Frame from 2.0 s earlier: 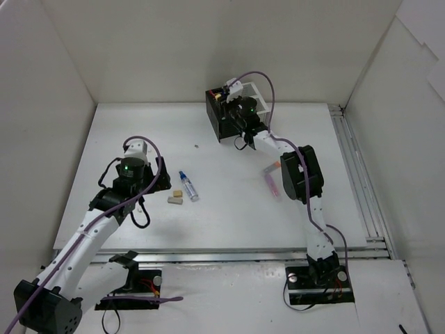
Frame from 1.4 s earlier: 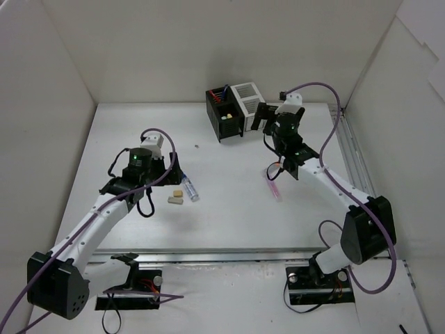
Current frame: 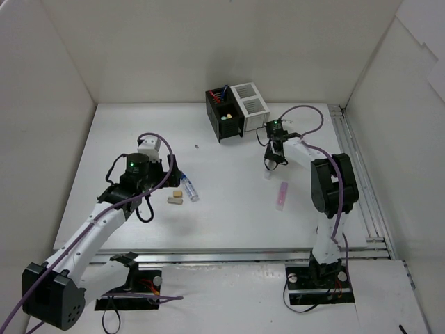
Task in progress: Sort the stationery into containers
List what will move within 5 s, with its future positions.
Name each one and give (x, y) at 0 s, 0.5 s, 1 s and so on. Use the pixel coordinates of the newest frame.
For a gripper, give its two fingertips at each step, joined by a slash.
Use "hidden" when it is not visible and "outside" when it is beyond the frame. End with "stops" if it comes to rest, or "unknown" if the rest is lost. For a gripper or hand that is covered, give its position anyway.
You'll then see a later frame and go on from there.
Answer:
orange highlighter: (269, 168) (236, 115) hidden hidden hidden (225, 113) (225, 113) (225, 113) (225, 113) (223, 112) hidden
purple highlighter: (282, 196) (282, 196) (282, 196) (282, 196) (282, 196) (282, 196) (281, 196) (270, 176) (238, 108) hidden hidden
robot's left gripper: (158, 173)/(181, 173) (155, 174)/(178, 173) (153, 177)/(176, 175) (152, 178)/(175, 175) (154, 179)/(176, 176) (152, 180)/(174, 176) (146, 183)/(169, 178) stops
robot's right gripper: (270, 158)/(273, 159) (235, 103)/(238, 102) (216, 95)/(220, 94) (218, 107)/(227, 105) (232, 110)/(257, 108) (274, 173)/(297, 179) (277, 190)/(284, 191) (271, 174)/(274, 174) (236, 94)/(240, 93) (223, 94)/(226, 93) (220, 105)/(233, 101)

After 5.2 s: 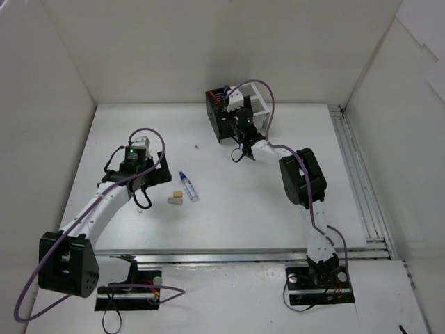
clear bottle with blue cap: (189, 186) (189, 186) (190, 185) (191, 183) (212, 177) (215, 183) (218, 178) (242, 125) hidden hidden (254, 111)
robot's left gripper: (148, 181)/(170, 175) (167, 174)/(188, 167) (180, 182)/(192, 178) (188, 175)/(193, 174) (217, 167)/(219, 171) (221, 175)/(223, 179) (222, 169)/(225, 173) (202, 160)/(217, 175) (167, 188)/(188, 188) (163, 197)/(184, 193) (168, 193)/(185, 191)
robot's right gripper: (217, 111)/(236, 104) (227, 105)/(252, 99) (237, 145)/(263, 142) (240, 167)/(264, 160) (234, 168)/(253, 159) (217, 168)/(231, 164) (217, 163)/(220, 162) (246, 113)/(249, 113) (254, 79)/(258, 79) (247, 102)/(265, 99) (257, 100)/(282, 99)

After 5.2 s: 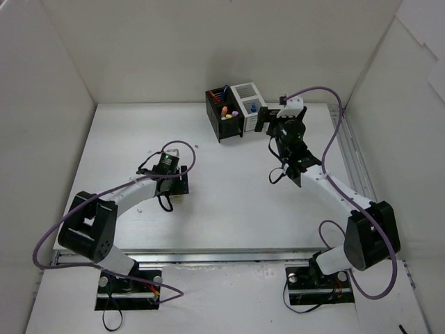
small tan eraser: (177, 193) hidden (210, 186) hidden (227, 167) (240, 120) hidden hidden hidden hidden hidden
robot's left gripper: (172, 192)/(186, 191) (177, 195)/(182, 195) (203, 185)/(207, 187) (219, 180)/(221, 184) (219, 180)/(222, 184) (197, 166)/(216, 180) (160, 189)/(182, 188) (159, 196)/(180, 192) (159, 207)/(180, 199) (163, 212)/(179, 194) (169, 209)/(178, 194)
robot's right gripper: (259, 112)/(283, 112) (265, 127)/(288, 128) (238, 162)/(256, 157) (221, 182)/(232, 179) (219, 178)/(219, 178) (232, 135)/(233, 135) (246, 77)/(247, 77) (242, 85)/(252, 84) (239, 77)/(259, 71) (258, 105)/(284, 103) (287, 121)/(315, 126)

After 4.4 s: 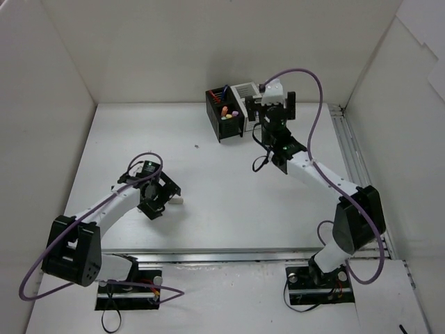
long grey-white eraser: (175, 200) (175, 200) (178, 197) (215, 186) (223, 184) (224, 183) (227, 176) (230, 160) (248, 90) hidden hidden
robot's left gripper: (163, 213)/(178, 195) (168, 210)/(178, 194) (178, 199)/(179, 198) (217, 177)/(218, 177) (221, 183)/(222, 184) (222, 183)/(223, 184) (222, 180)/(223, 182) (209, 166)/(221, 180) (168, 165)/(189, 171) (156, 163)/(178, 166) (153, 162)/(174, 164)
robot's right gripper: (255, 102)/(282, 99) (286, 121)/(314, 126) (282, 136)/(310, 138) (250, 165)/(273, 160) (228, 184)/(243, 181) (224, 176)/(233, 175) (223, 176)/(224, 176) (228, 159)/(229, 159) (252, 79)/(253, 79) (245, 87)/(249, 87) (247, 79)/(270, 77)

